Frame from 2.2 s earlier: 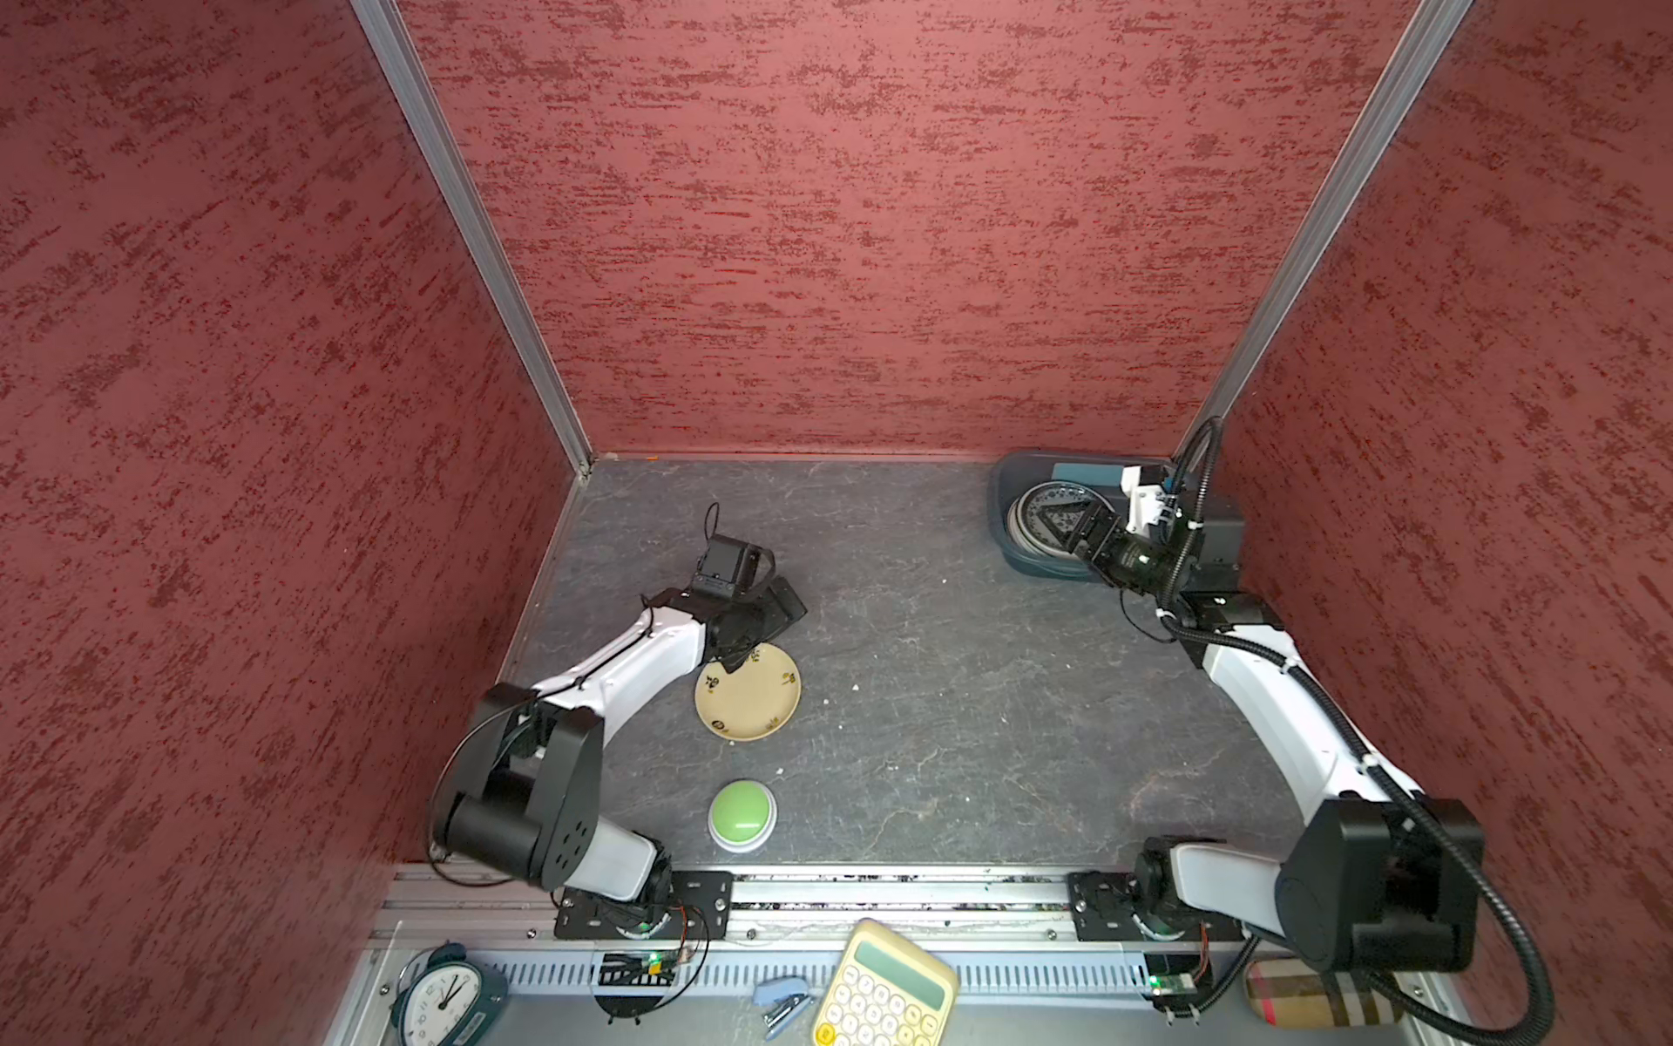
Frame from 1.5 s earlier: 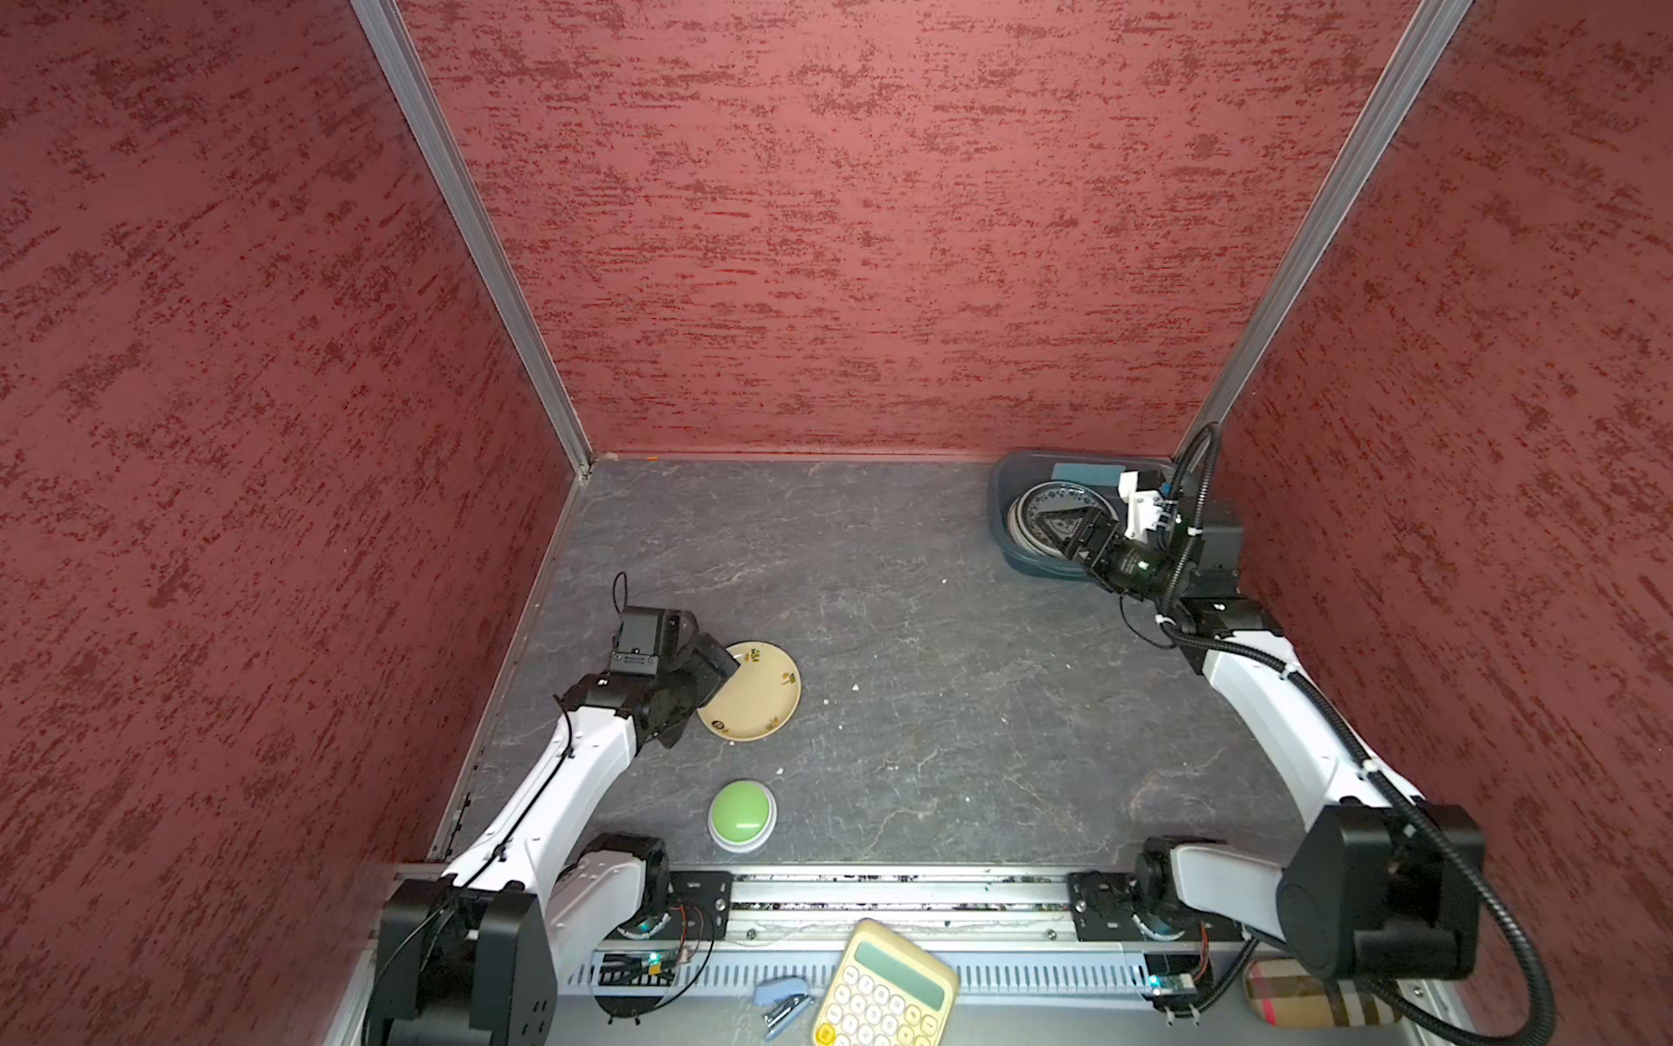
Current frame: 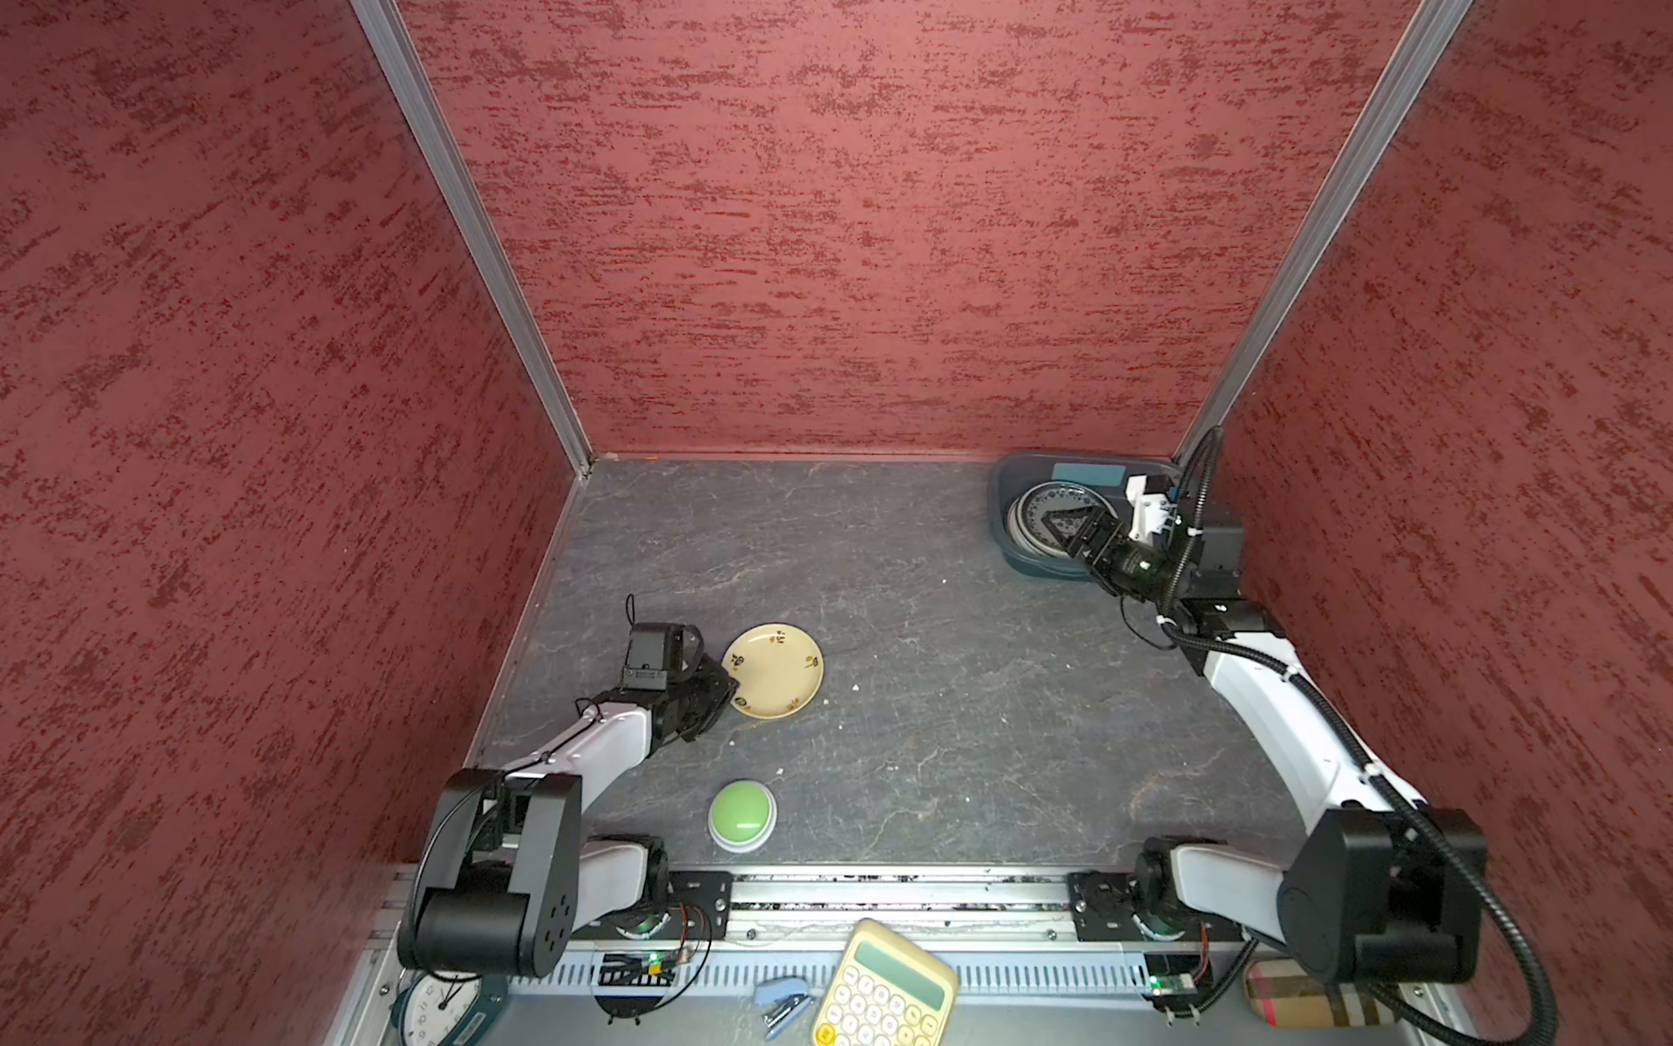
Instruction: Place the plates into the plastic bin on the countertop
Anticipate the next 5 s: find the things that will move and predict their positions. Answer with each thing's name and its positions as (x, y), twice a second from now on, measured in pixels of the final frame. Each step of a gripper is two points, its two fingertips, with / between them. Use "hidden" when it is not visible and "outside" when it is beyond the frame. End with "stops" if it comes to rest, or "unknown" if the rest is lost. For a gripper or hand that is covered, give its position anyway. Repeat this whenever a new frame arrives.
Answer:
cream patterned plate: (771, 672) (778, 652) (817, 598) (882, 579) (904, 578) (923, 573) (959, 541) (1032, 510) (1081, 513) stops
robot's left gripper: (730, 696)/(737, 685) (742, 677)/(743, 675) (783, 617)/(784, 616) (844, 595)/(845, 594) (861, 593)/(863, 592) (846, 603)/(888, 574) (813, 598)/(852, 566) (773, 601)/(809, 566) stops
robot's right gripper: (1046, 517)/(1072, 544) (1031, 535)/(1056, 563) (975, 556)/(999, 579) (943, 574)/(959, 587) (942, 571)/(949, 577) (960, 570)/(961, 571) (999, 541)/(1000, 542) (1084, 510)/(1086, 511) (1122, 522)/(1124, 523) stops

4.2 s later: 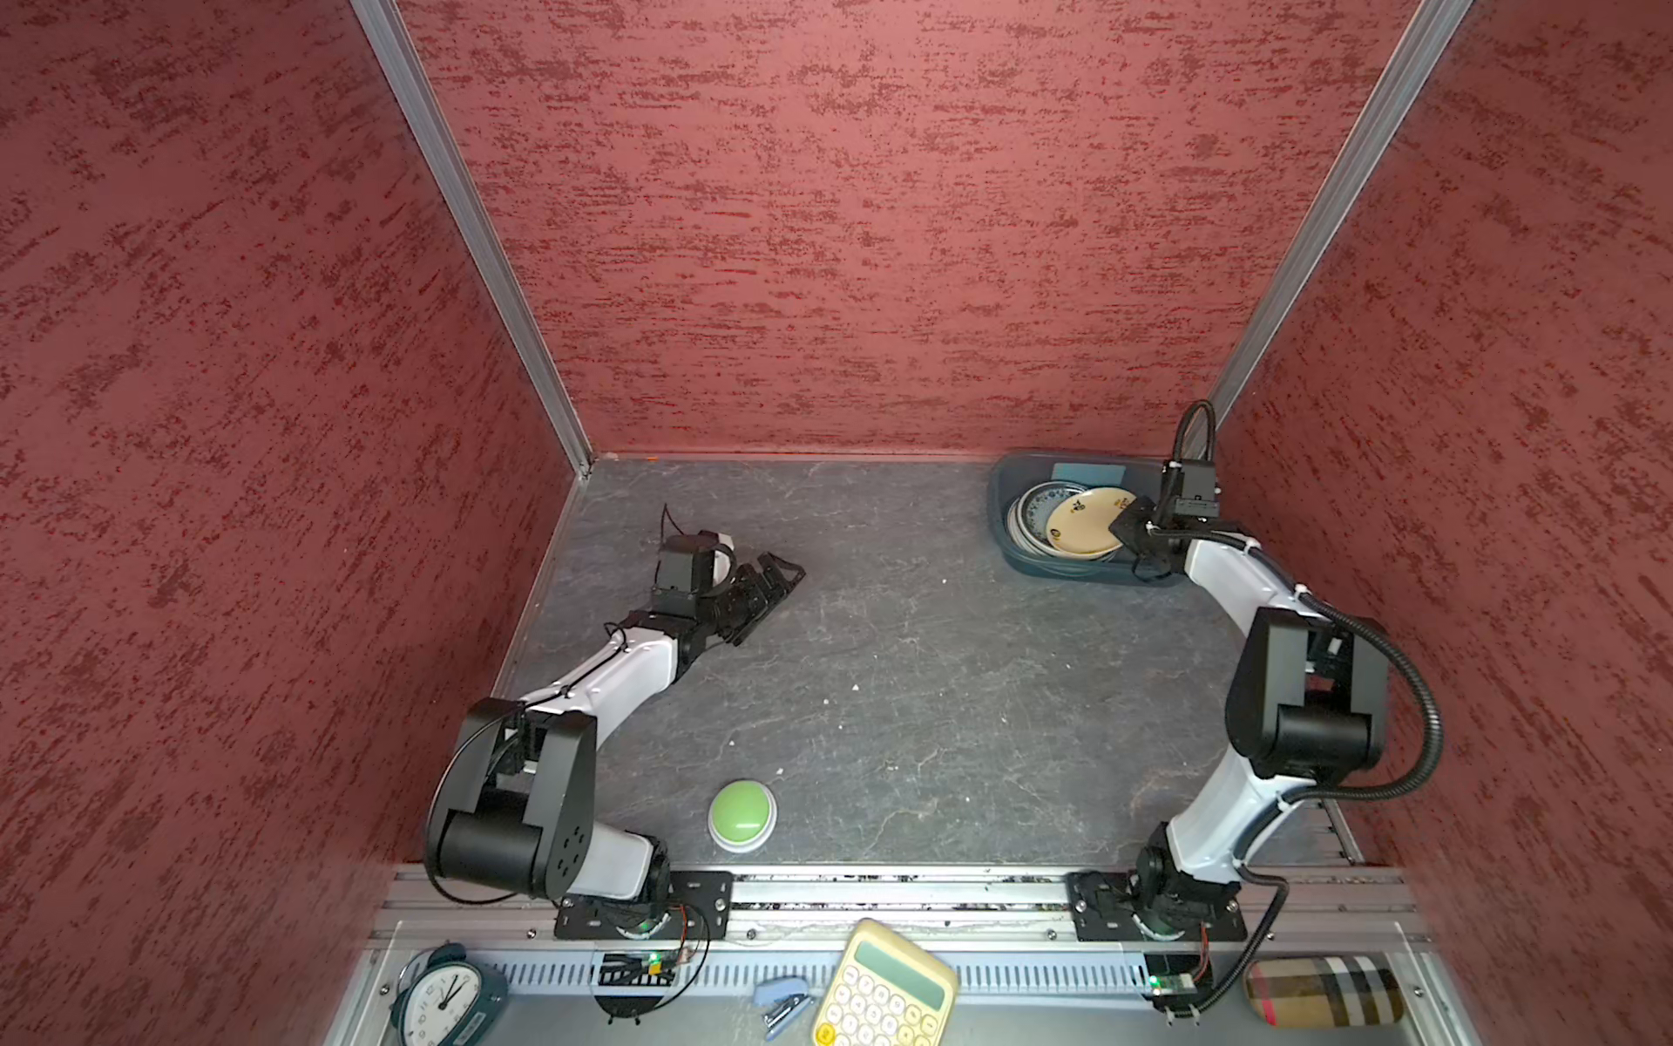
robot's left gripper: (767, 608)/(802, 572) (765, 606)/(800, 570) (765, 609)/(799, 573) (765, 607)/(799, 571) (763, 615)/(798, 578) (762, 615)/(796, 578) (740, 605)/(776, 570) (649, 600)/(705, 575) (624, 621)/(687, 605) (648, 584)/(712, 578) (641, 584)/(702, 575)
robot's right gripper: (1130, 530)/(1132, 532) (1113, 526)/(1115, 527) (1106, 522)/(1108, 524) (1090, 517)/(1110, 535) (1079, 509)/(1113, 537) (1074, 509)/(1109, 538) (1083, 511)/(1124, 544) (1101, 529)/(1144, 561) (1091, 559)/(1144, 581) (1121, 575)/(1183, 597) (1125, 591)/(1188, 614)

